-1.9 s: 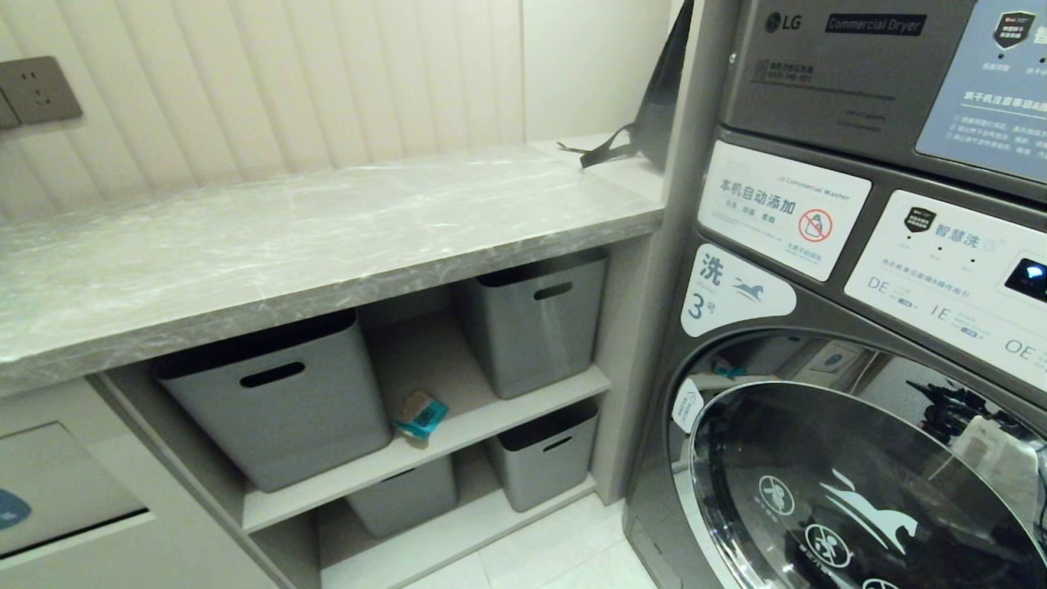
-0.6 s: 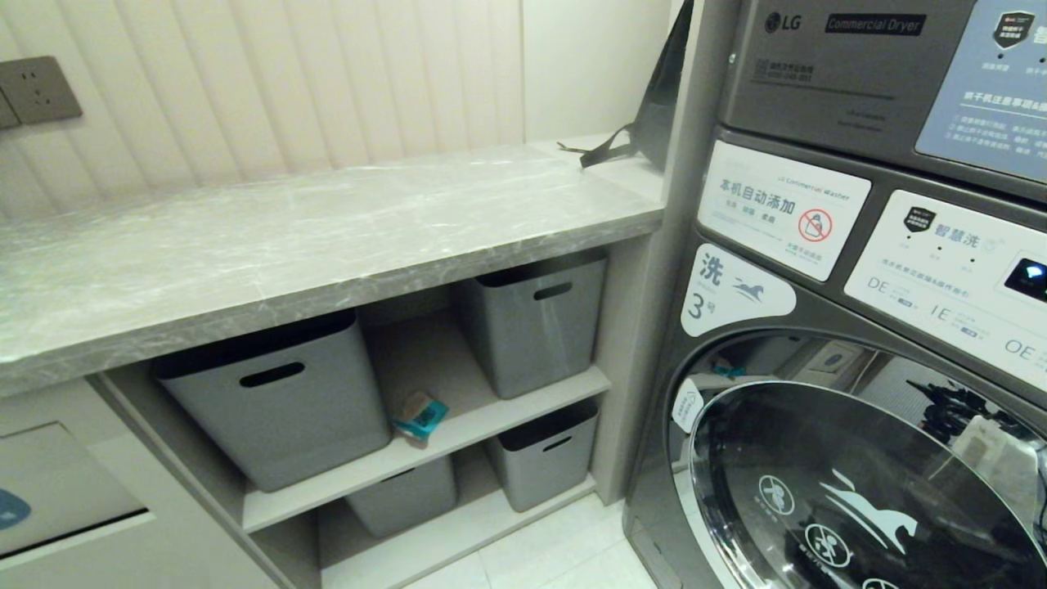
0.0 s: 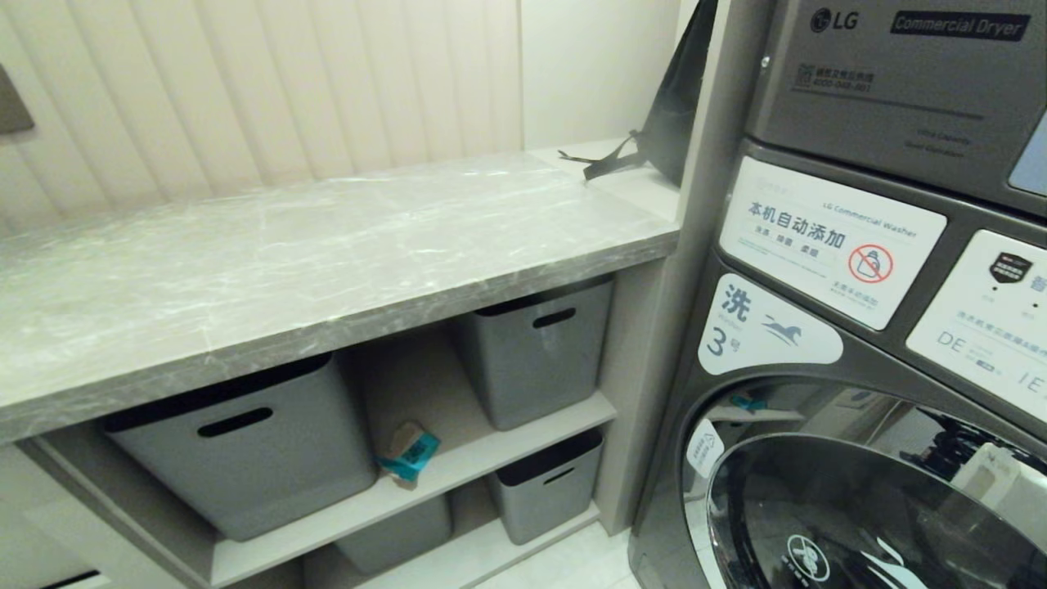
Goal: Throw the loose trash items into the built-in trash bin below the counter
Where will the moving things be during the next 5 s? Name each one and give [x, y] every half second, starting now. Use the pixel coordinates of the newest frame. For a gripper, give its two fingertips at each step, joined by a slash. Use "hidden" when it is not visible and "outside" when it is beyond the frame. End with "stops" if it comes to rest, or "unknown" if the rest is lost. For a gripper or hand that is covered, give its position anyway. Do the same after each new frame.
robot's left gripper: outside outside outside [312, 505]/[314, 506] [408, 465]/[410, 466] [423, 516]/[425, 516] [412, 501]/[413, 500] [393, 498]/[395, 497] [374, 512]/[376, 511] [364, 525]/[384, 508] [345, 544]/[393, 508]

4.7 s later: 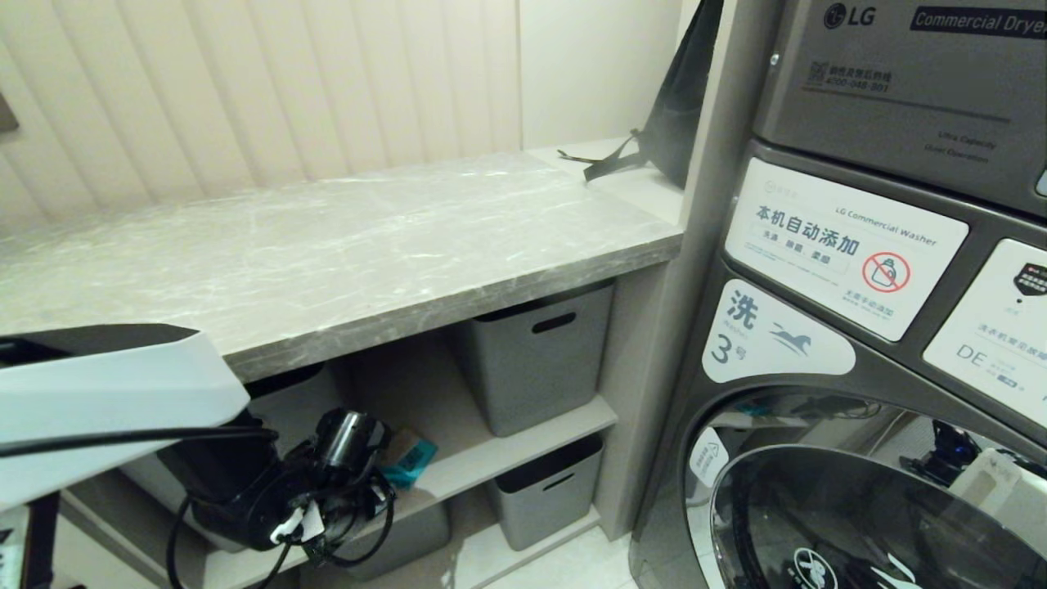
robot's left gripper: [353, 538]/[389, 509] [343, 544]/[398, 506] [352, 523]/[412, 486] [343, 523]/[409, 495] [340, 525]/[408, 502] [349, 506]/[413, 483] [351, 497]/[416, 480] [357, 488]/[419, 470] [355, 488]/[418, 472] [356, 490]/[416, 476] [380, 486]/[391, 484]

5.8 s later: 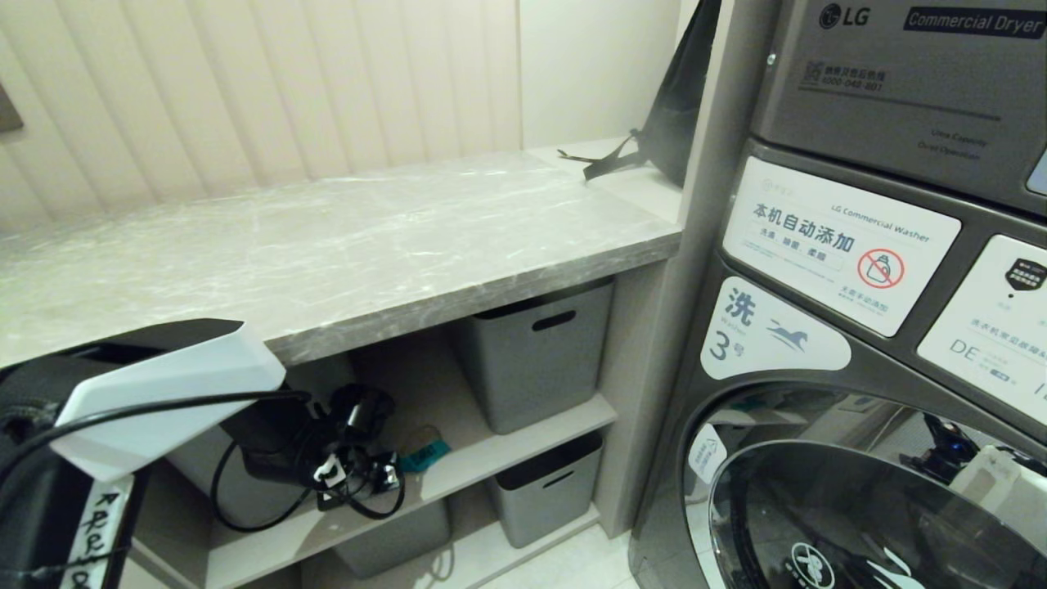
robot's left gripper: [381, 495]/[383, 494] [363, 501]/[394, 491] [347, 513]/[401, 496] [349, 495]/[406, 466] [320, 490]/[375, 458] [323, 505]/[374, 472] [338, 517]/[391, 500] [355, 522]/[410, 509] [358, 517]/[415, 507] [347, 526]/[407, 520] [351, 540]/[413, 550]

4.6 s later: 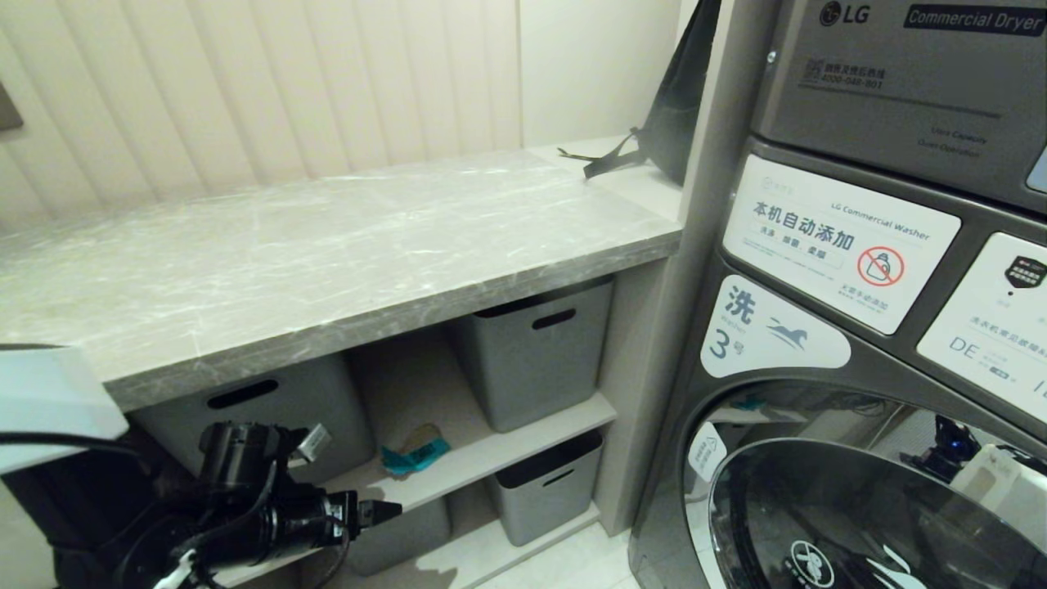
robot's left gripper: [346, 527]/[406, 521] [348, 547]/[410, 566] [339, 557]/outside [309, 500]/[331, 580] [364, 485]/[359, 574] [427, 426]/[415, 500] [418, 415]/[397, 477] [408, 438]/[377, 499] [397, 442]/[359, 503] [409, 451]/[369, 511] [409, 452]/[369, 512]

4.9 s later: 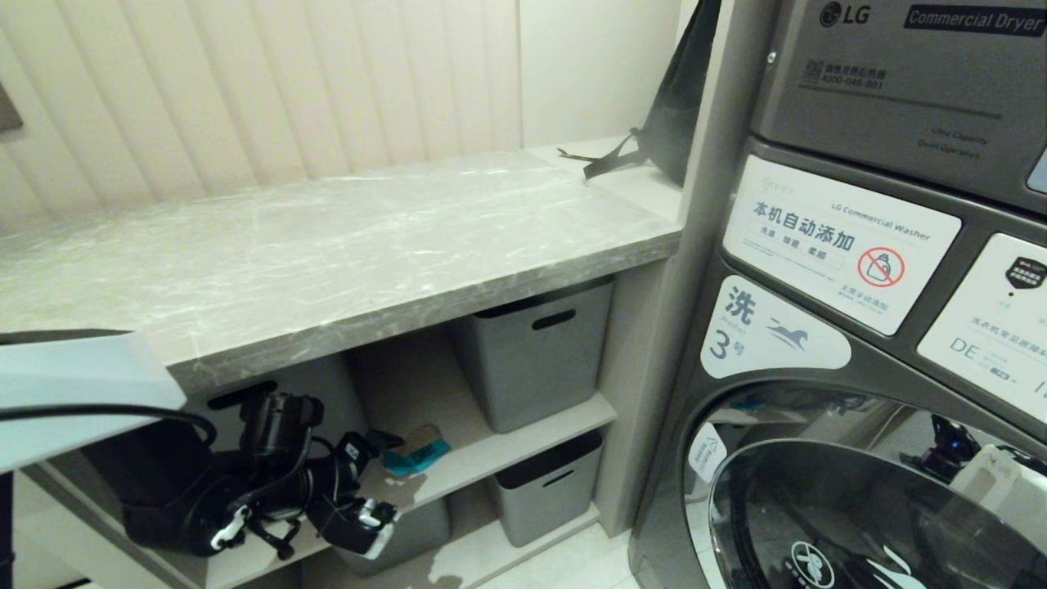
teal and brown wrapper: [417, 452] [417, 452] [417, 452] [417, 452] [417, 452] [417, 452] [417, 452] [417, 452] [417, 452] [421, 441] [434, 399]
robot's left gripper: [409, 452]/[369, 512] [408, 459]/[367, 520] [407, 459]/[366, 521] [406, 461]/[365, 523] [398, 483]/[356, 550] [405, 508]/[368, 587] [405, 500]/[377, 585] stops

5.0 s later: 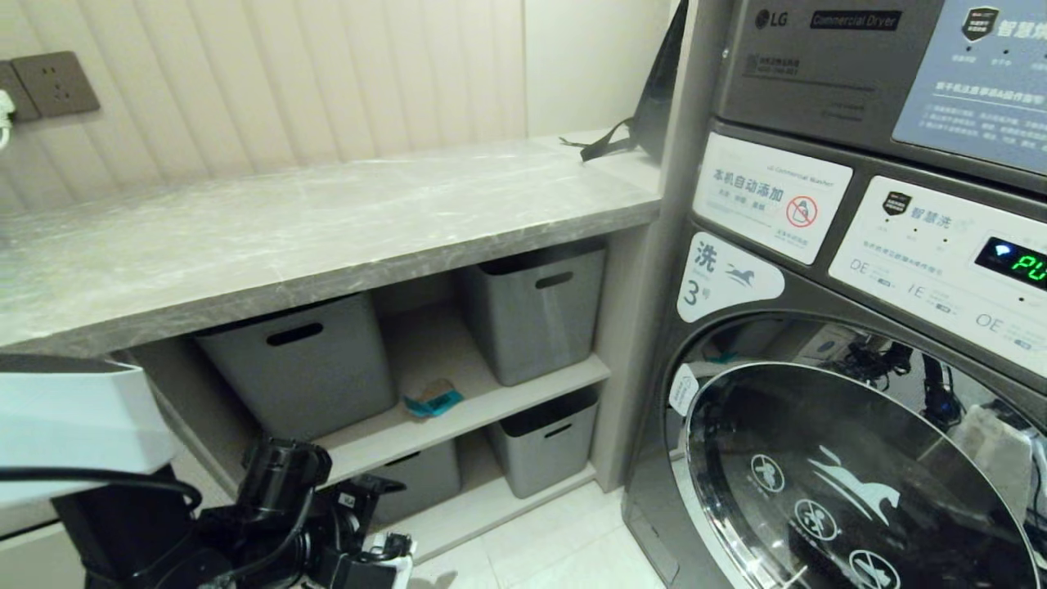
teal and brown wrapper: [434, 399] [435, 396] [435, 396] [435, 396] [435, 396] [435, 394] [430, 379] [423, 358] [416, 338] stops
robot's left gripper: [408, 499]/[380, 583] [405, 464]/[381, 542] [423, 429]/[407, 502] [420, 409]/[407, 477] [419, 401]/[409, 467] [418, 402]/[412, 468] [416, 400]/[410, 467] [419, 400]/[414, 466] [420, 390]/[418, 456] [416, 348]/[418, 414] [403, 329]/[406, 391]

